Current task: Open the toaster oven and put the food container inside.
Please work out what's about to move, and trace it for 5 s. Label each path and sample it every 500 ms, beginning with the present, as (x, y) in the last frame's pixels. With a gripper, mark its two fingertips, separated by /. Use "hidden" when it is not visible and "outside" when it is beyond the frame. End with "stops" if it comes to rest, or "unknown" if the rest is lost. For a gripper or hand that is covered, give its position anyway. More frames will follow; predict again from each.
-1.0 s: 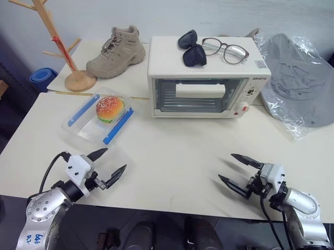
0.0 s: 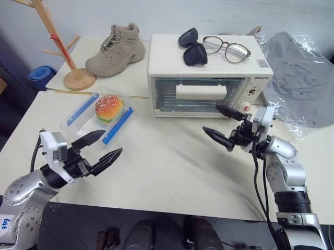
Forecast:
toaster oven glass door: (196, 96) (189, 95) (189, 95) (188, 95) (187, 99) (189, 115) (191, 122) (187, 134) stops
clear food container with blue clips holding a burger: (98, 118) (90, 120) (90, 120) (90, 120) (90, 120) (90, 120) (92, 119) (92, 119) (87, 120) (88, 120) (85, 122)
left gripper: (105, 131)/(123, 148) (117, 125)/(126, 136) (121, 122)/(130, 133) (123, 122)/(132, 134) (123, 117)/(132, 128) (128, 100)/(134, 107) (158, 112)/(160, 113) (137, 137)/(144, 138) (48, 149)/(72, 151) (65, 137)/(75, 140) (70, 130)/(72, 134)
right gripper: (216, 106)/(202, 127) (226, 107)/(210, 127) (213, 94)/(198, 115) (214, 91)/(197, 111) (213, 99)/(193, 118) (212, 123)/(194, 145) (225, 131)/(210, 153) (249, 126)/(230, 148) (215, 118)/(203, 145) (210, 122)/(200, 149) (209, 124)/(199, 151)

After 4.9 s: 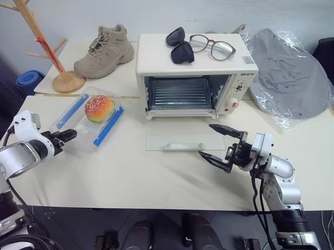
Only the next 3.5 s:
clear food container with blue clips holding a burger: (87, 119) (75, 133) (150, 128) (181, 125) (179, 125) (181, 120) (184, 107) (186, 94)
left gripper: (75, 130)/(77, 133) (49, 131)/(49, 137) (124, 111)/(123, 116) (151, 111)/(151, 118) (136, 108)/(136, 111) (133, 120)/(136, 123) (142, 114)/(145, 117) (152, 108)/(155, 110)
right gripper: (209, 124)/(198, 152) (212, 124)/(201, 151) (229, 129)/(216, 153) (235, 133)/(219, 155) (229, 149)/(221, 165) (214, 155)/(212, 163) (204, 133)/(202, 138) (193, 111)/(192, 113)

